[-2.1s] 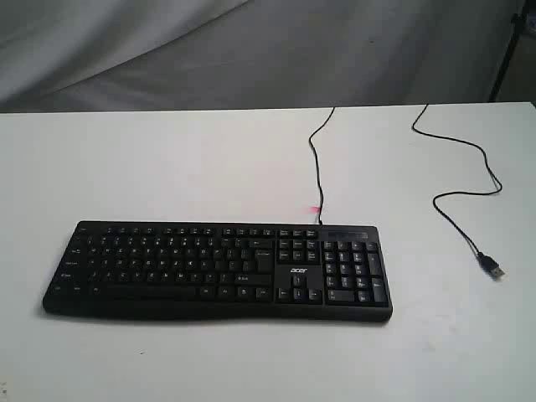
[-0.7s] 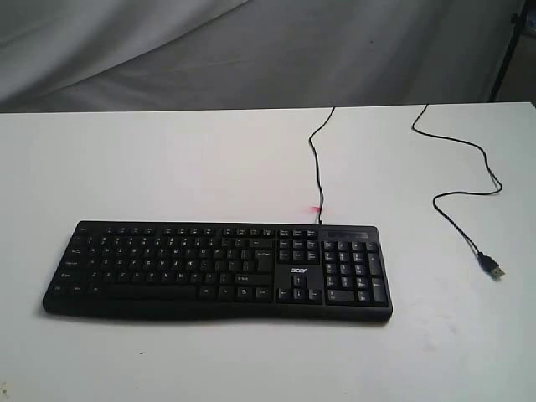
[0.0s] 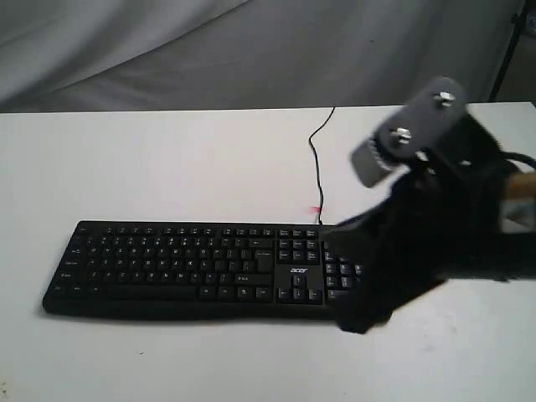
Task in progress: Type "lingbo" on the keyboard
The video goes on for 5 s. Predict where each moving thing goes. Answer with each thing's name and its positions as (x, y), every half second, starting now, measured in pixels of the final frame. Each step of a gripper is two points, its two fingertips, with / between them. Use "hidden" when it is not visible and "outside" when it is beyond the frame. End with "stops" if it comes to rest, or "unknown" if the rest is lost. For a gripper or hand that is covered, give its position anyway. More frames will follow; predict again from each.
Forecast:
robot's right gripper: (329, 238)/(329, 238) (175, 212)/(175, 212) (162, 227)/(162, 227) (194, 250)/(194, 250) (186, 250)/(186, 250) (198, 254)/(198, 254) (200, 261)/(200, 261) (200, 258)/(200, 258) (180, 237)/(180, 237) (181, 245)/(181, 245) (181, 244)/(181, 244)

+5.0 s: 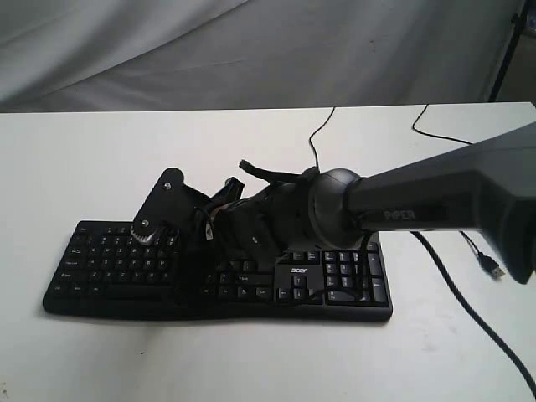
robot's right gripper: (181, 244)/(181, 244) (182, 249)/(182, 249) (179, 242)/(179, 242) (159, 261)/(159, 261) (158, 272)/(158, 272) (159, 277)/(159, 277) (139, 249)/(139, 249) (138, 258)/(138, 258) (138, 259)/(138, 259) (136, 253)/(136, 253) (146, 263)/(146, 263)

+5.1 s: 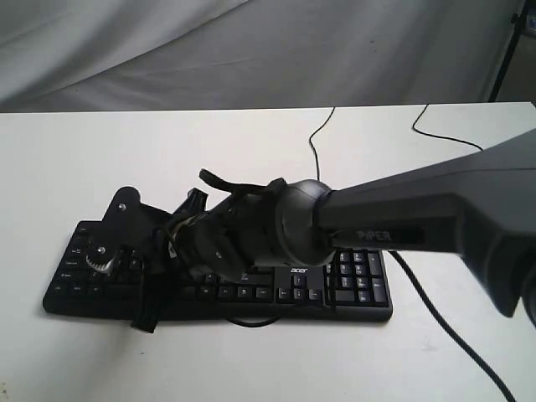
robot's right gripper: (147, 265)/(147, 265) (139, 266)/(139, 266) (140, 274)/(140, 274) (146, 269)/(146, 269) (148, 274)/(148, 274) (209, 246)/(209, 246) (203, 240)/(203, 240) (200, 240)/(200, 240) (200, 250)/(200, 250) (198, 216)/(198, 216) (273, 189)/(273, 189)

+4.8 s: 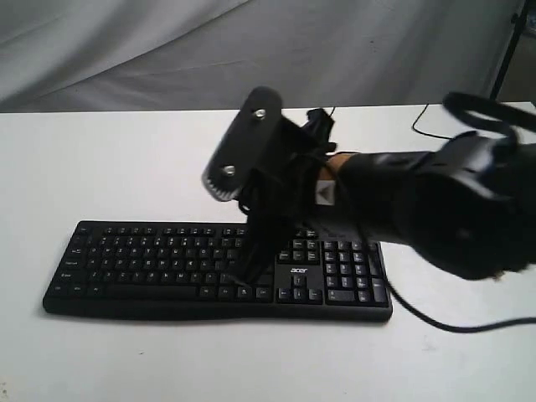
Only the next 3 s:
robot's right gripper: (228, 188)/(228, 188) (337, 212)/(337, 212) (351, 205)/(351, 205) (510, 157)/(510, 157) outside outside outside

